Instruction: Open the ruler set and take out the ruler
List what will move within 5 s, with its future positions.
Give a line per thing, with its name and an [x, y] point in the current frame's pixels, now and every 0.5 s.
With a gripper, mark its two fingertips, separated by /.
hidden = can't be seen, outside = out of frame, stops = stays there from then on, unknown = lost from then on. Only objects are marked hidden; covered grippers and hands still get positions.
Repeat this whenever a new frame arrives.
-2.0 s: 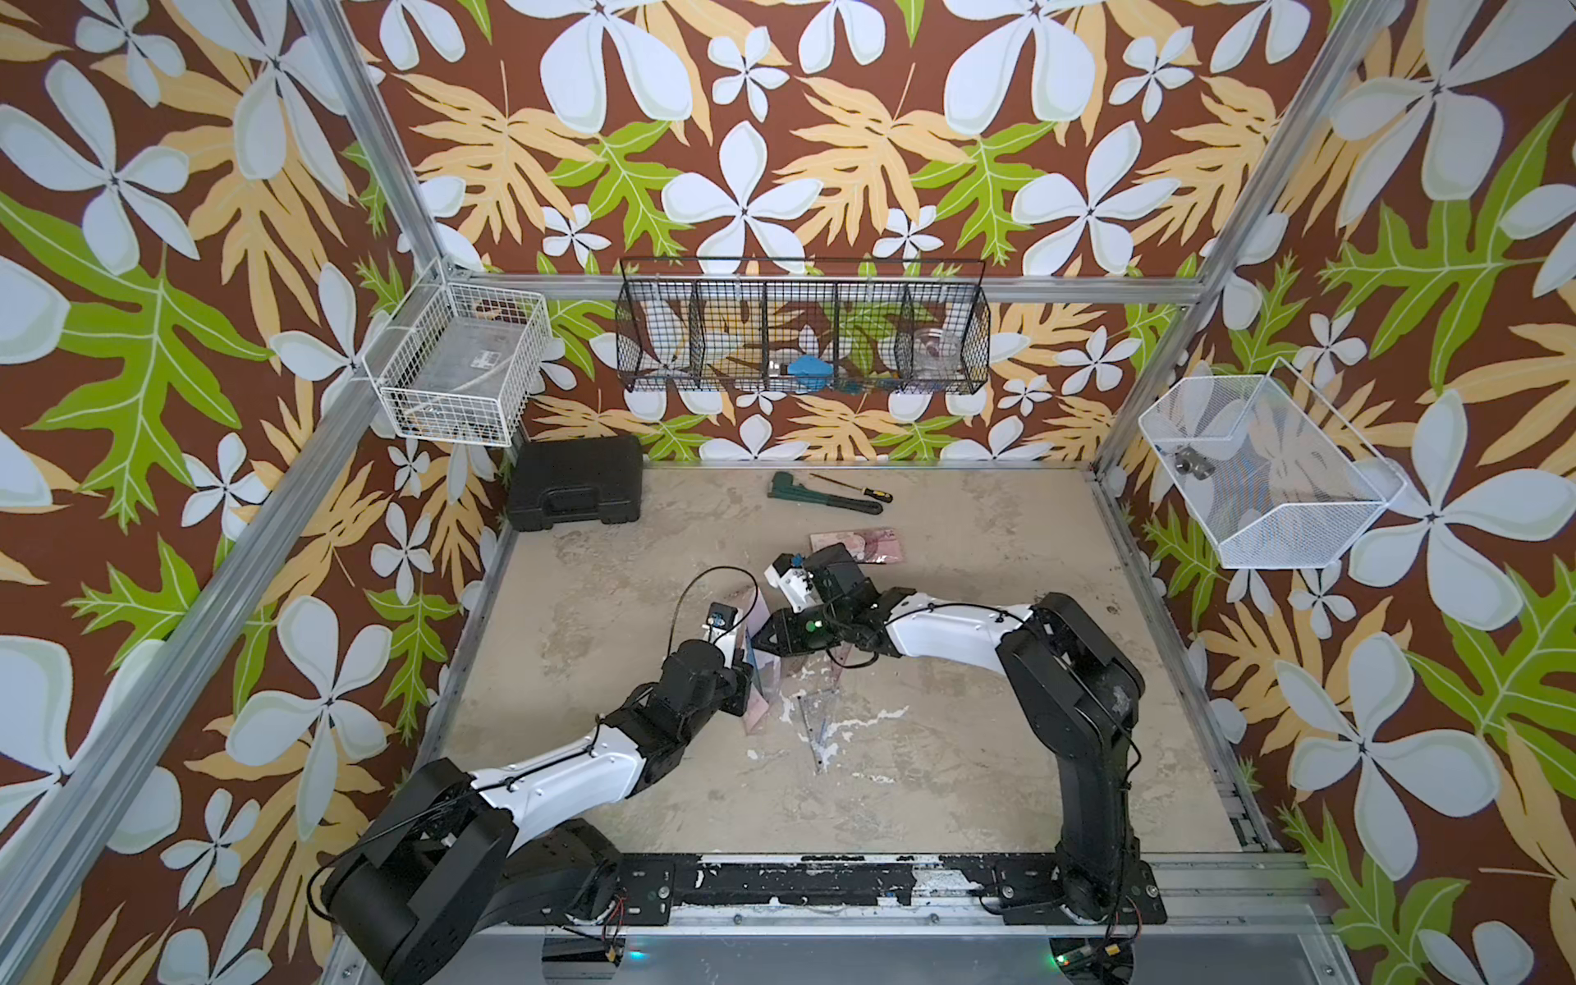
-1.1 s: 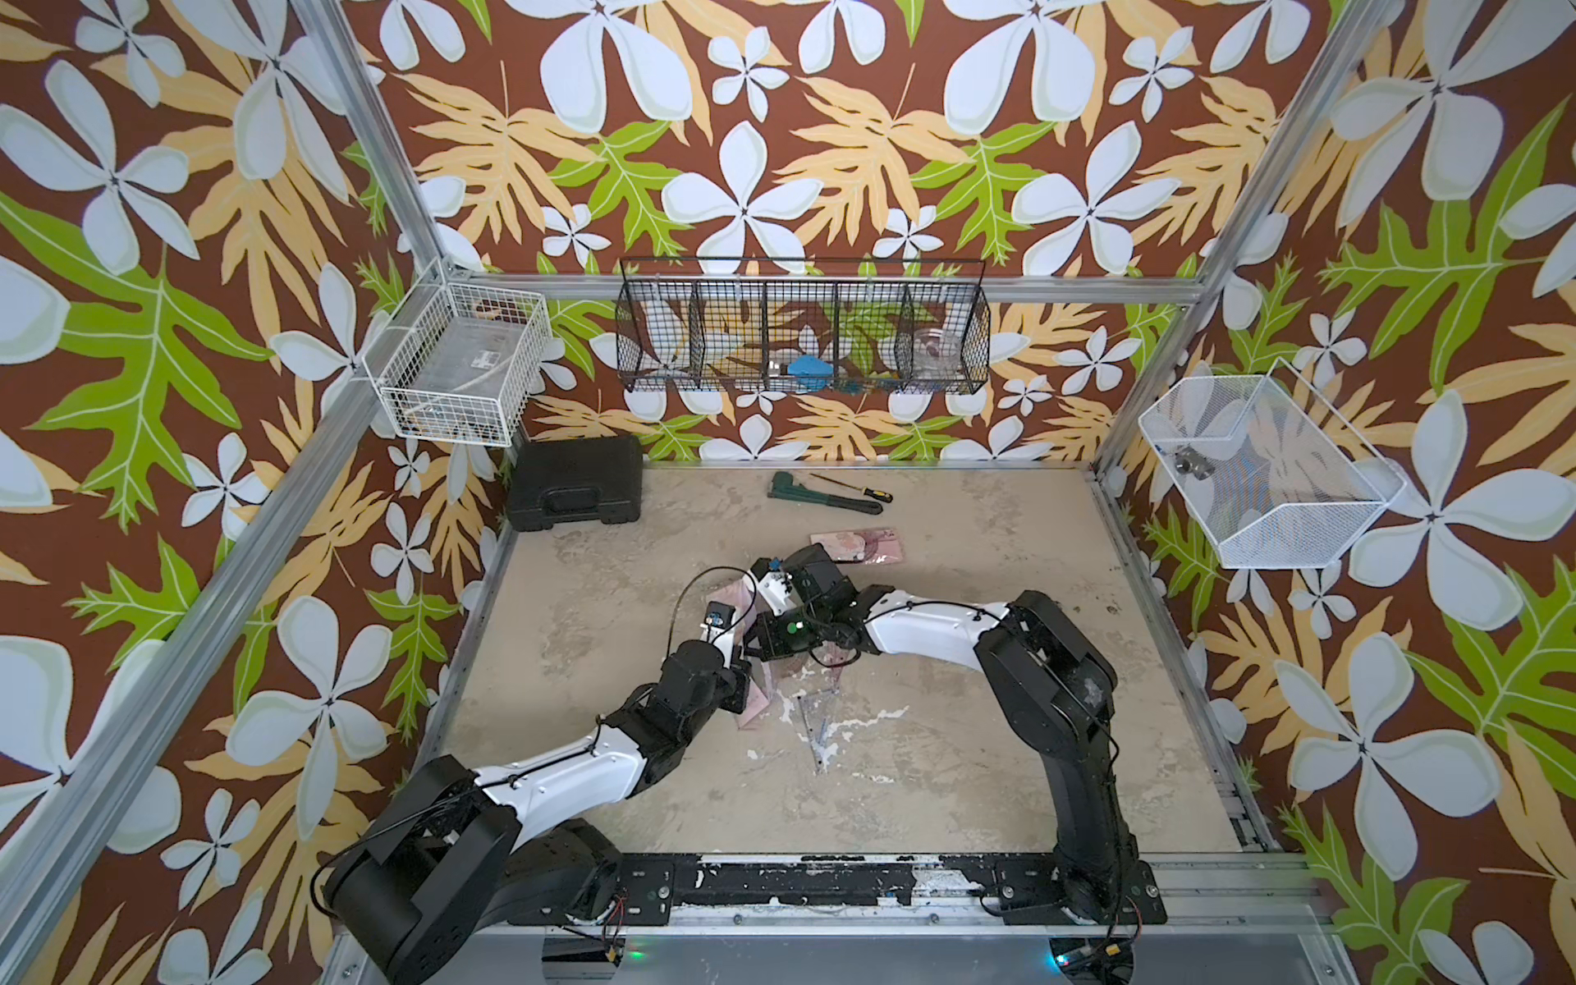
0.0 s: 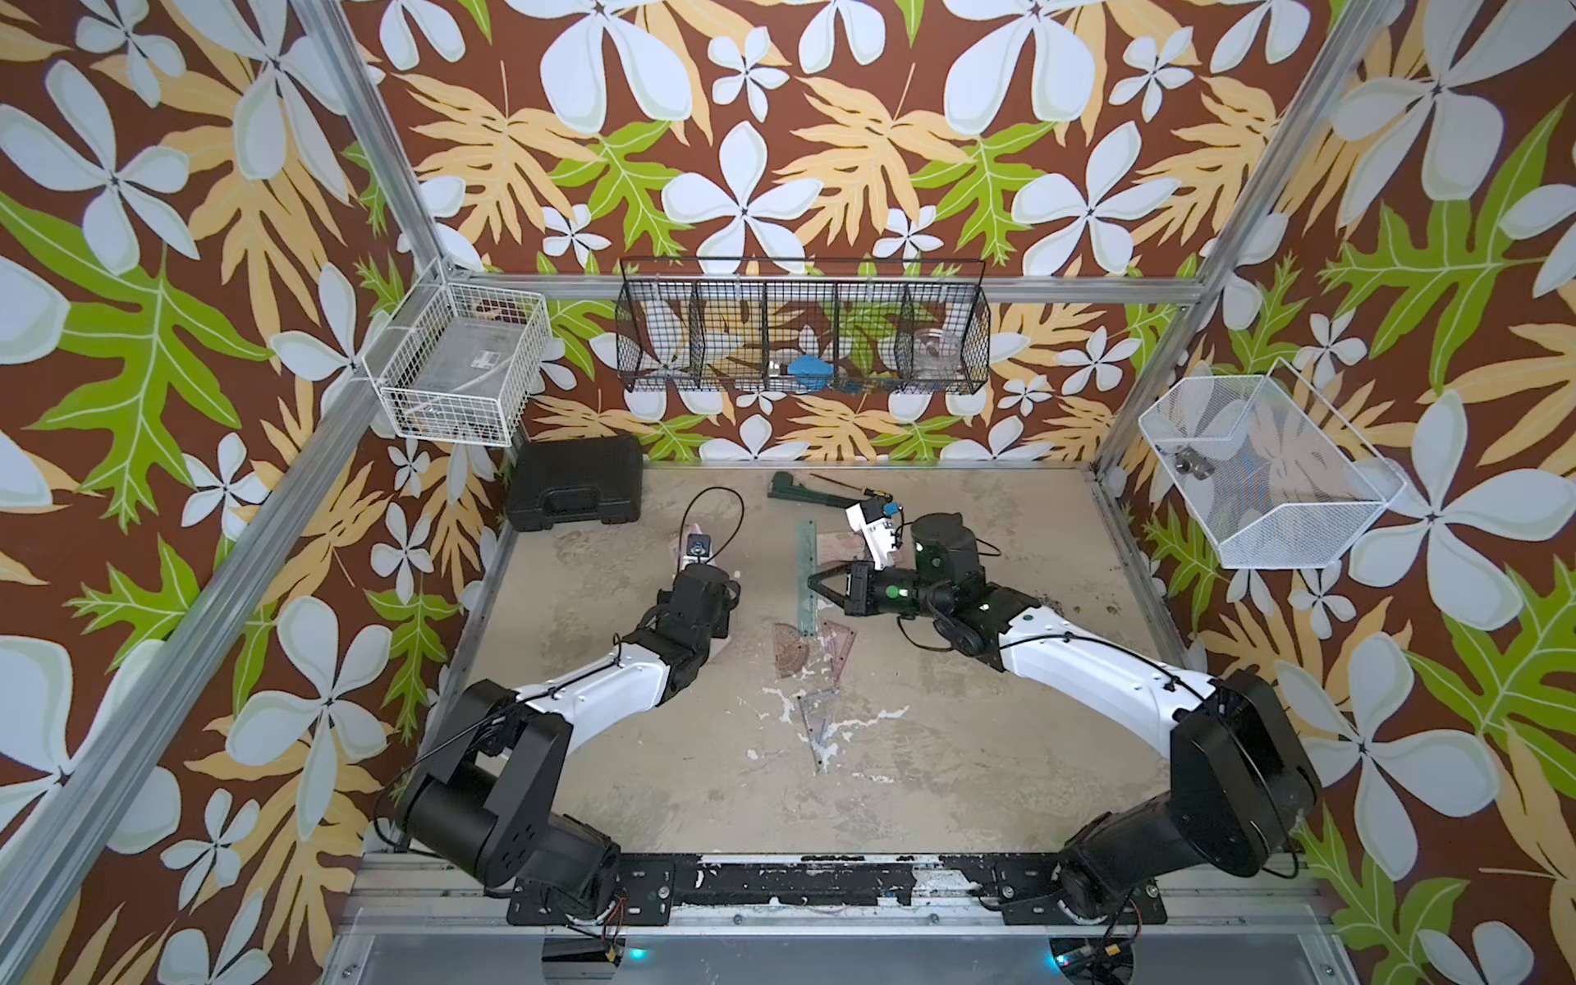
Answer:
teal ruler: [805, 579] [788, 623] [770, 668] [760, 694] stops
robot's left gripper: [699, 591]/[701, 591] [689, 605]/[691, 606] [663, 583]/[727, 590] [666, 615]/[724, 605] [676, 622]/[728, 613] [733, 550]/[775, 547] [756, 567]/[794, 565] [732, 604]/[771, 603] [727, 610]/[766, 610] [764, 578]/[801, 578] [829, 564]/[862, 564]
robot's right gripper: [808, 583]/[809, 583] [819, 633]/[820, 633] [772, 674]/[773, 674] [757, 699]/[760, 700] [744, 671]/[761, 675] [854, 523]/[876, 531] [822, 507]/[848, 504] [808, 520]/[834, 514] [822, 568]/[844, 563] [871, 537]/[899, 540] [892, 543]/[914, 553]

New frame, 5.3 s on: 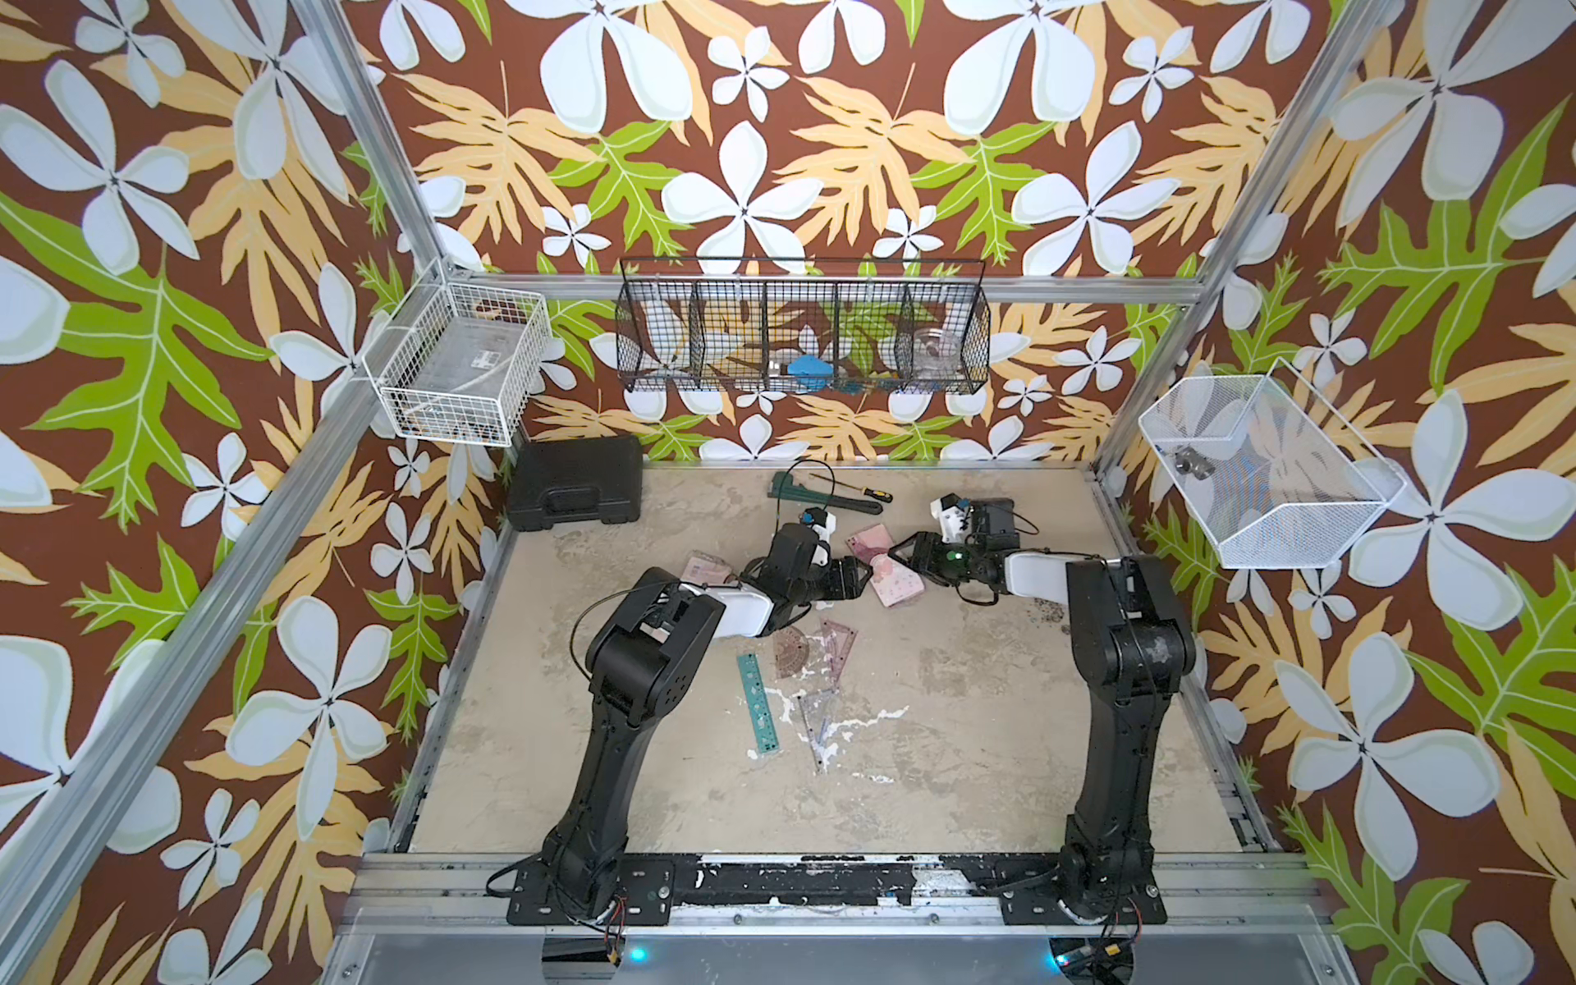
pink ruler set pouch: [884, 564] [879, 564] [877, 552] [815, 598] [793, 604] [795, 597] [793, 586] [797, 590] [798, 593] [802, 595] [809, 600]
pink protractor: [877, 552] [872, 549] [869, 534] [805, 579] [784, 585] [785, 580] [787, 571] [792, 575] [793, 578] [797, 583] [806, 586]
robot's left gripper: [841, 572]/[871, 571] [859, 577]/[875, 577] [788, 529]/[820, 529] [740, 594]/[762, 609] [764, 596]/[774, 606] [792, 598]/[793, 600] [786, 580]/[788, 582] [791, 588]/[794, 590] stops
robot's right gripper: [888, 554]/[906, 563] [882, 565]/[885, 568] [885, 558]/[887, 559] [835, 604]/[834, 603] [810, 613]/[809, 612] [823, 599]/[828, 584] [839, 617]/[870, 596] [823, 617]/[852, 593] [819, 588]/[832, 580] [833, 578]/[835, 577] [854, 580]/[856, 580]

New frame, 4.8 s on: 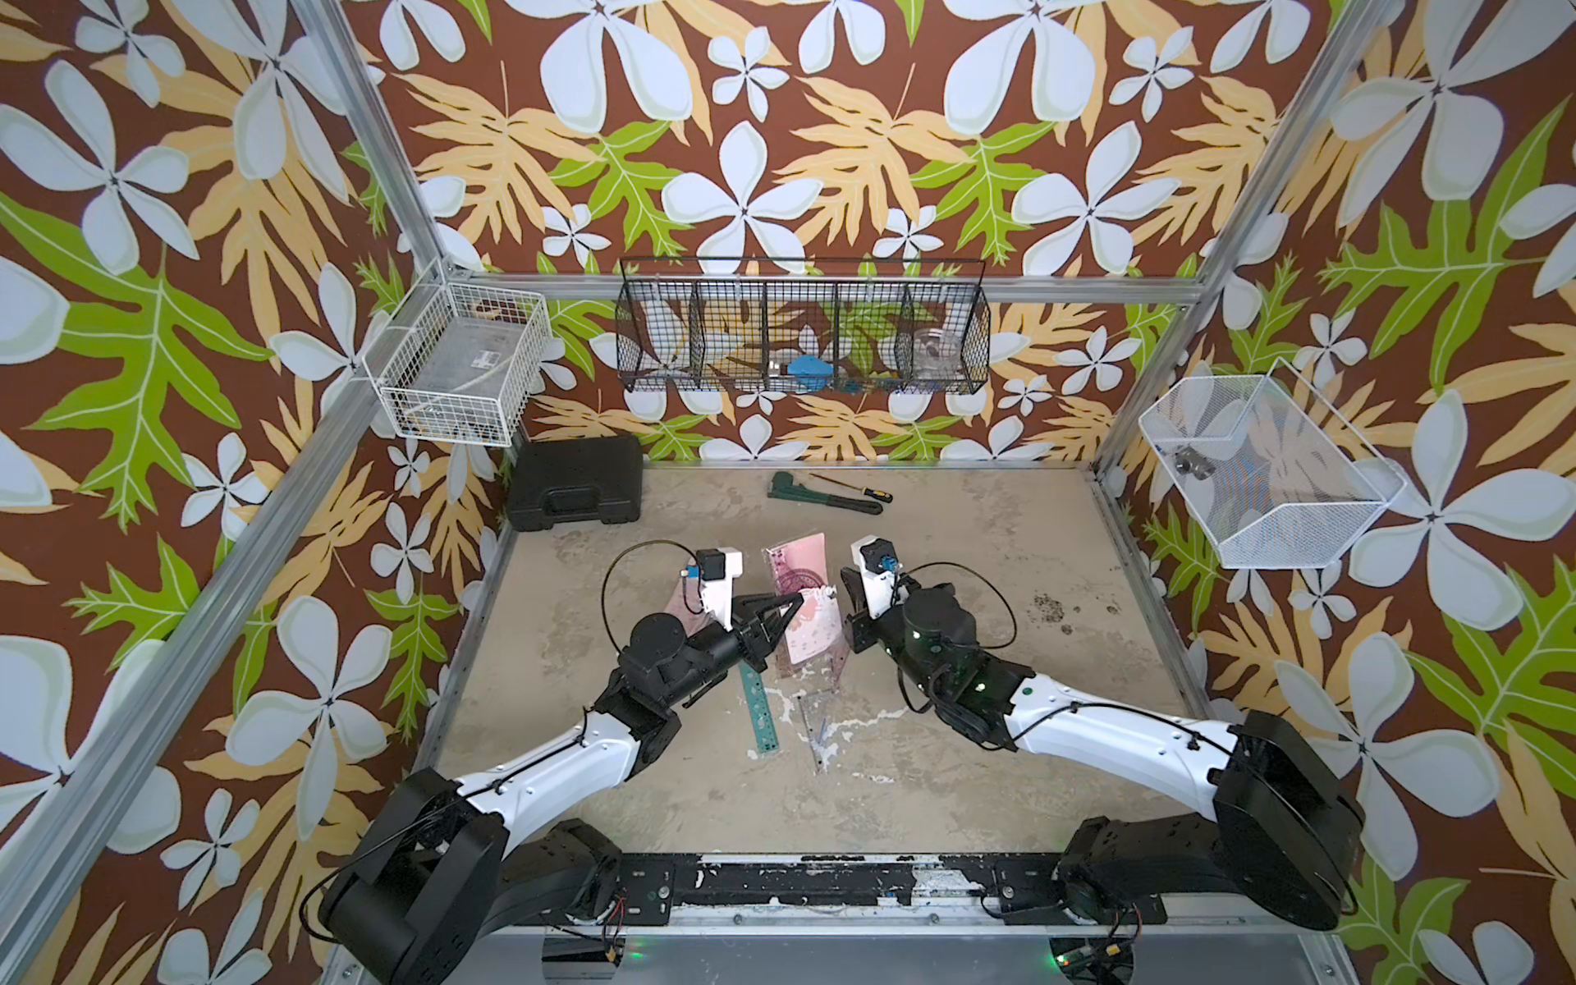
pink ruler set pouch: [805, 598] [813, 601] [818, 604] [824, 609] [825, 609] [832, 607] [848, 609] [875, 630] stops
pink protractor: [803, 586] [810, 586] [815, 589] [821, 595] [823, 594] [830, 593] [846, 595] [874, 629] stops
robot's left gripper: [796, 594]/[799, 596] [807, 596]/[810, 598] [812, 601]/[814, 603] [817, 606]/[819, 609] [818, 607]/[820, 610] [816, 606]/[819, 609] [823, 591]/[834, 598] [810, 593]/[840, 602] [845, 624]/[879, 633] [865, 642]/[877, 646] [864, 637]/[865, 638]
robot's right gripper: [843, 572]/[845, 571] [839, 618]/[863, 593] [836, 603]/[856, 587] [851, 593]/[862, 586] [846, 604]/[852, 597] [859, 599]/[860, 597] [882, 608]/[884, 608] [892, 633]/[894, 633] stops

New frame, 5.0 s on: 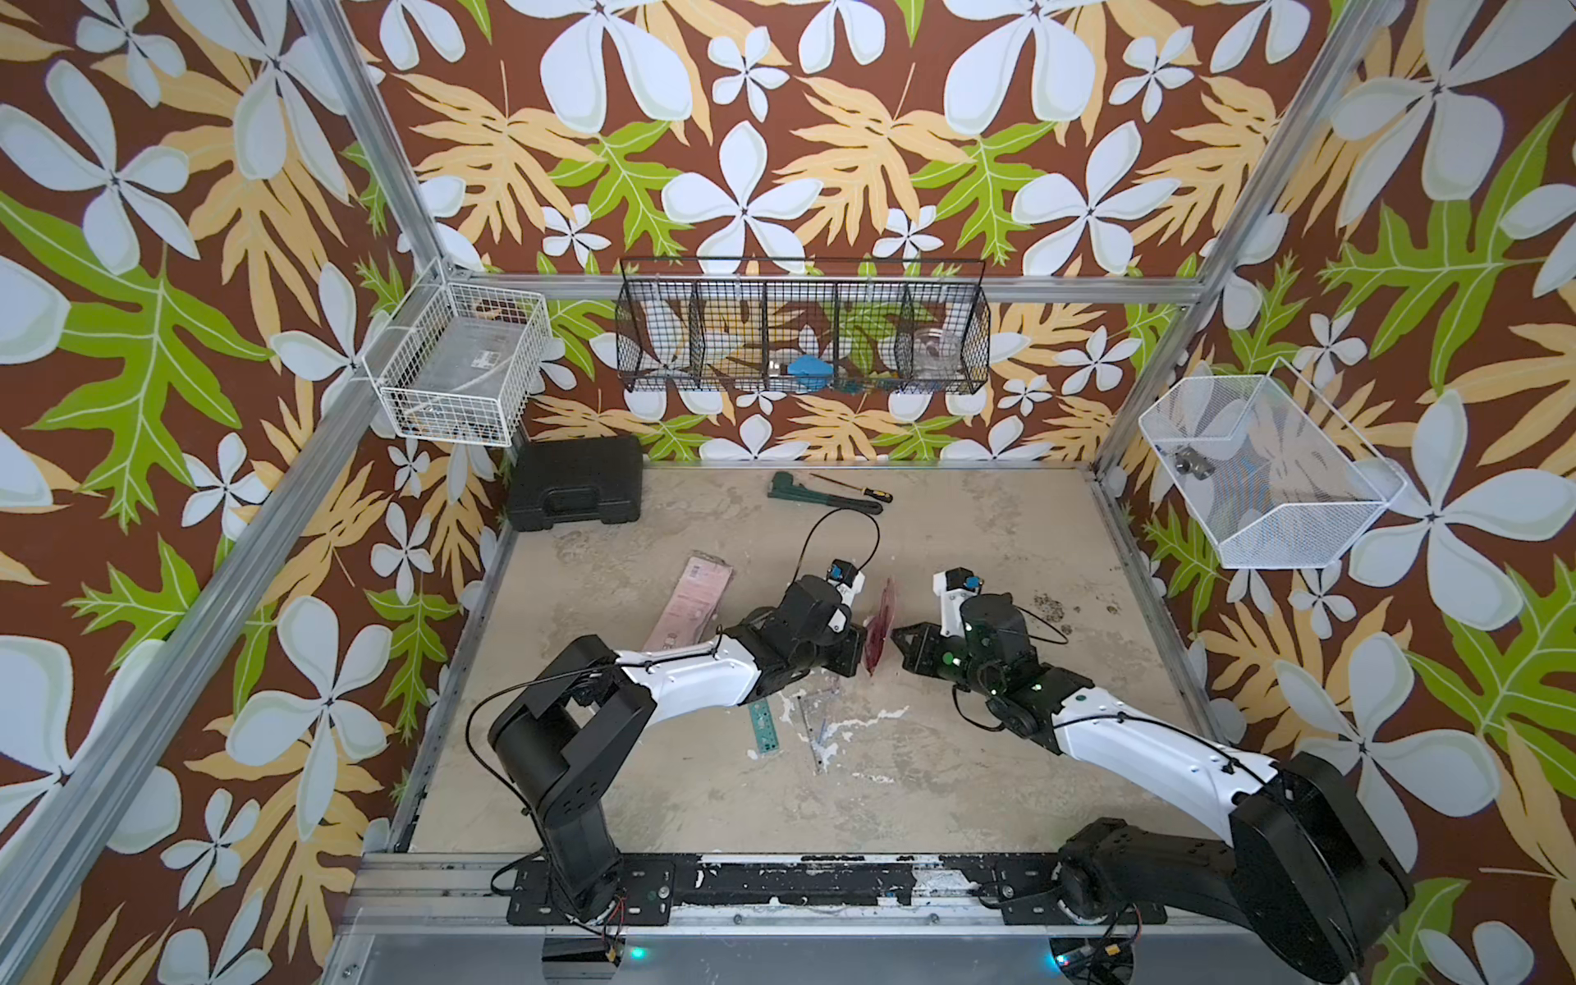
pink protractor: [877, 638] [881, 632] [883, 630] [885, 630] [886, 630] [886, 628] [886, 625] [886, 625] [895, 627] [937, 606] [983, 575]
robot's right gripper: [893, 634]/[895, 634] [902, 634]/[904, 635] [912, 618]/[931, 621] [890, 626]/[898, 628] [892, 629]/[901, 631] [888, 630]/[893, 631] [885, 626]/[890, 627] [889, 621]/[889, 621] [913, 619]/[914, 619] [942, 601]/[943, 601] [1003, 574]/[1004, 575]

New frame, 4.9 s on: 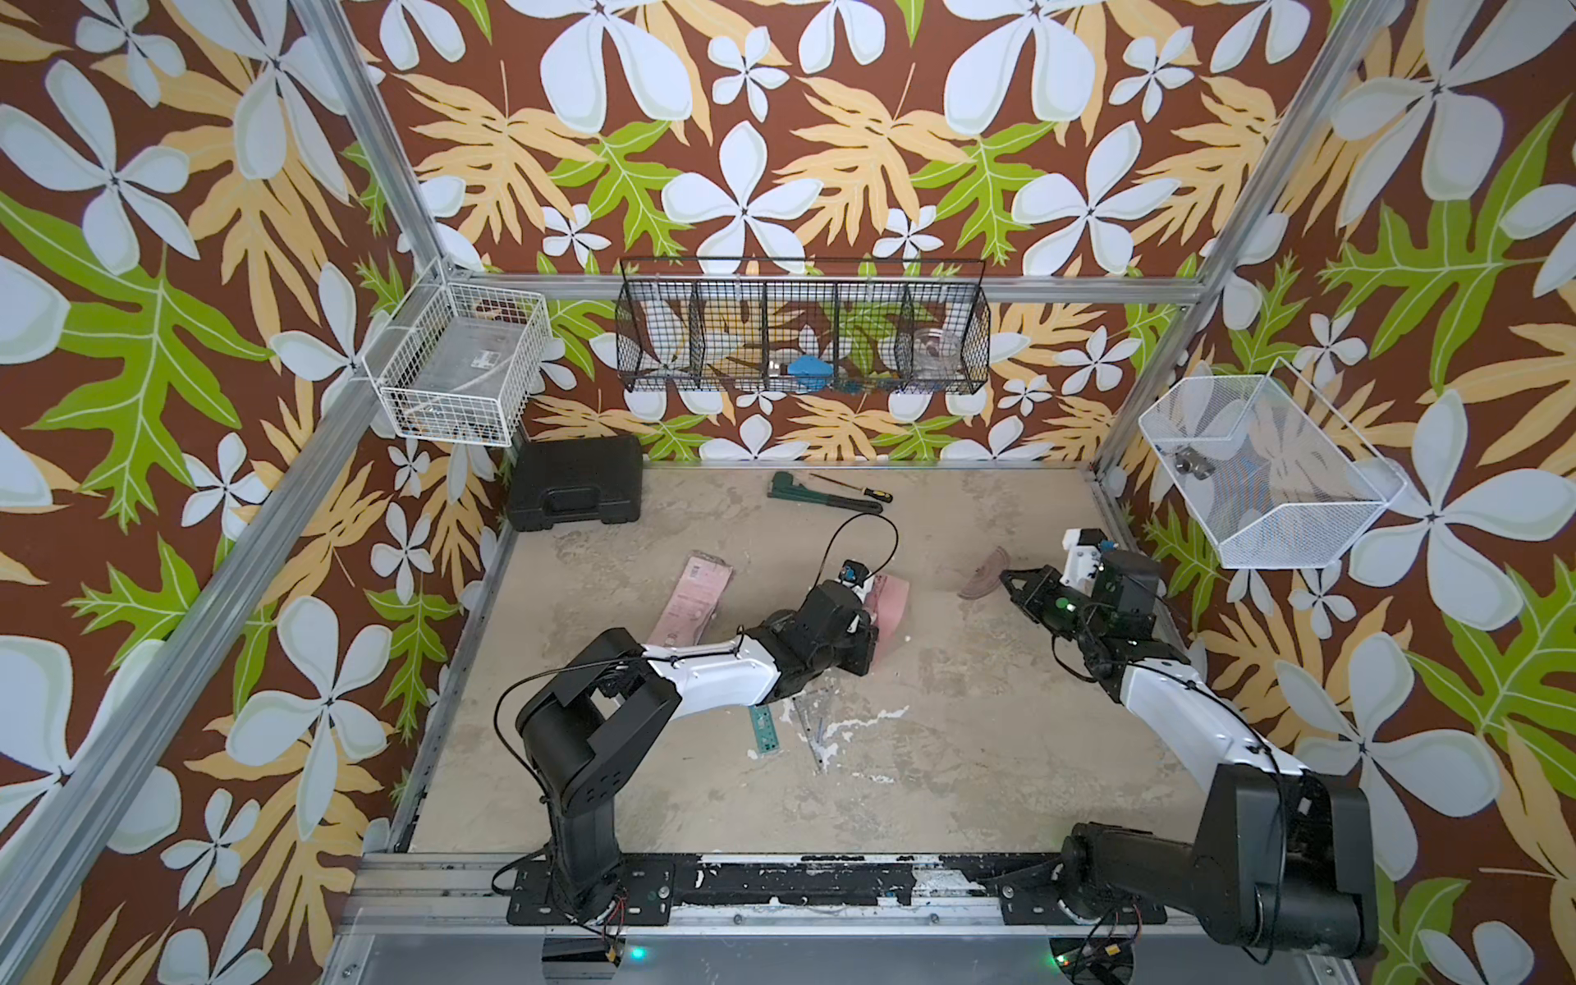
robot's right gripper: [1002, 575]/[1002, 575] [995, 568]/[996, 569] [988, 587]/[990, 591] [997, 556]/[1016, 597] [937, 579]/[941, 581] [886, 606]/[887, 606] [887, 645]/[887, 645] [906, 621]/[907, 621] [879, 596]/[879, 596] [879, 633]/[881, 633] [870, 632]/[875, 633]

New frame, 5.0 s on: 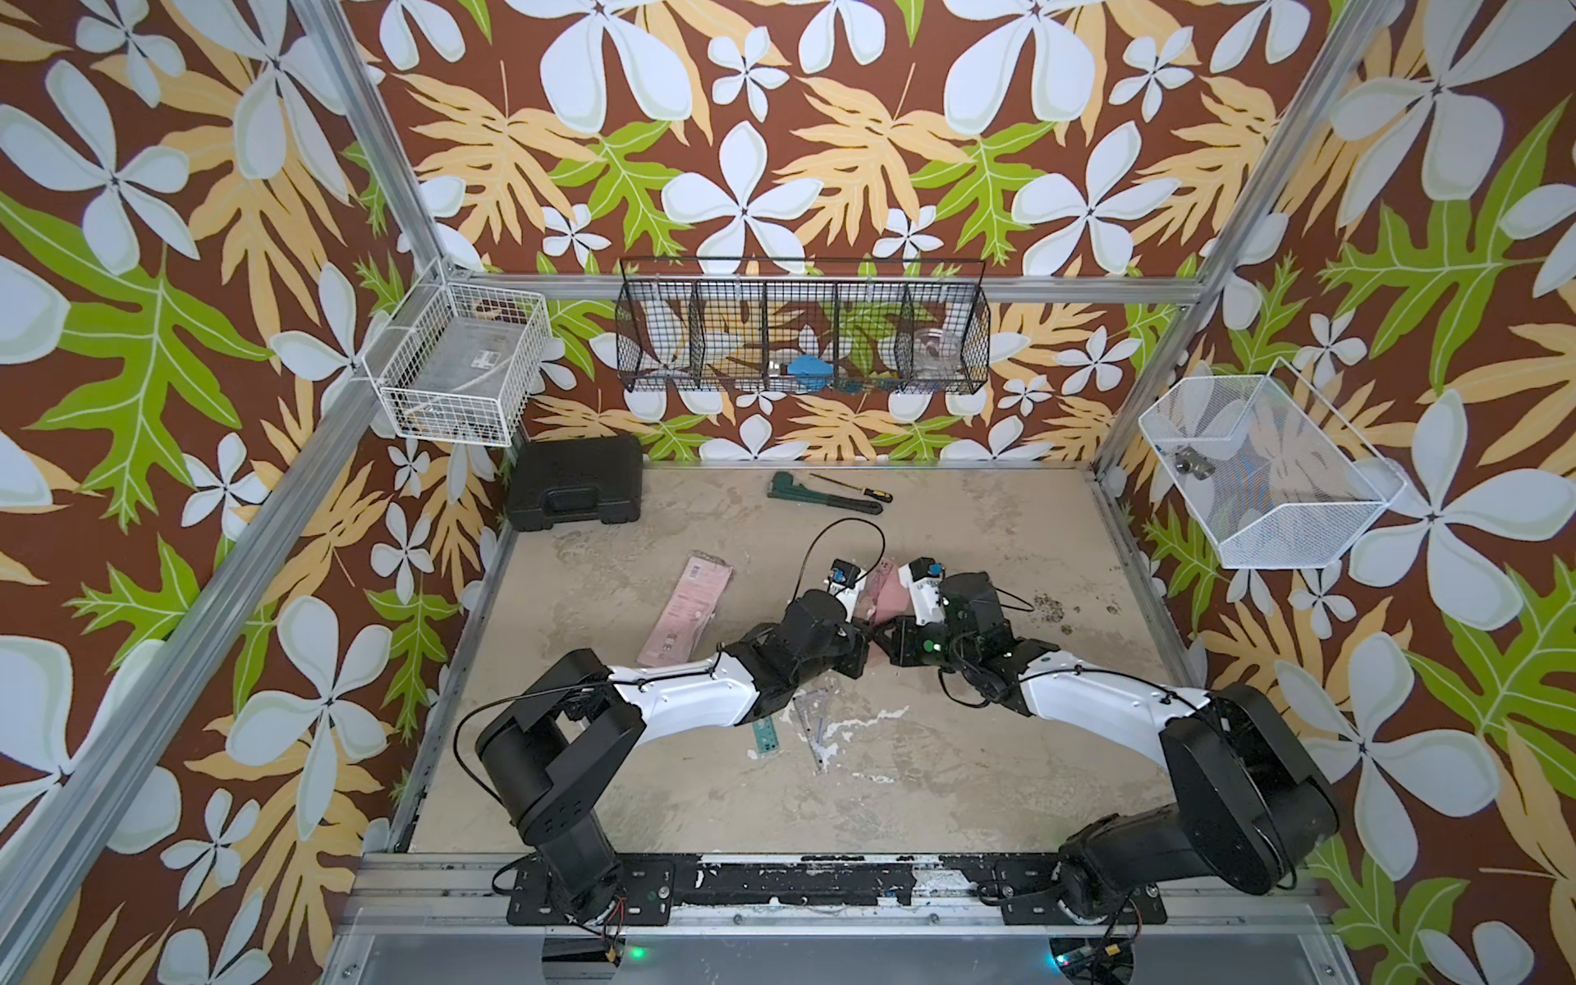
robot's right gripper: [870, 632]/[875, 633] [874, 622]/[876, 622] [895, 626]/[896, 626] [885, 621]/[887, 621] [876, 622]/[886, 622] [869, 621]/[878, 622] [873, 622]/[874, 622] [884, 621]/[885, 621] [896, 637]/[898, 637] [924, 628]/[925, 628] [978, 620]/[978, 620]

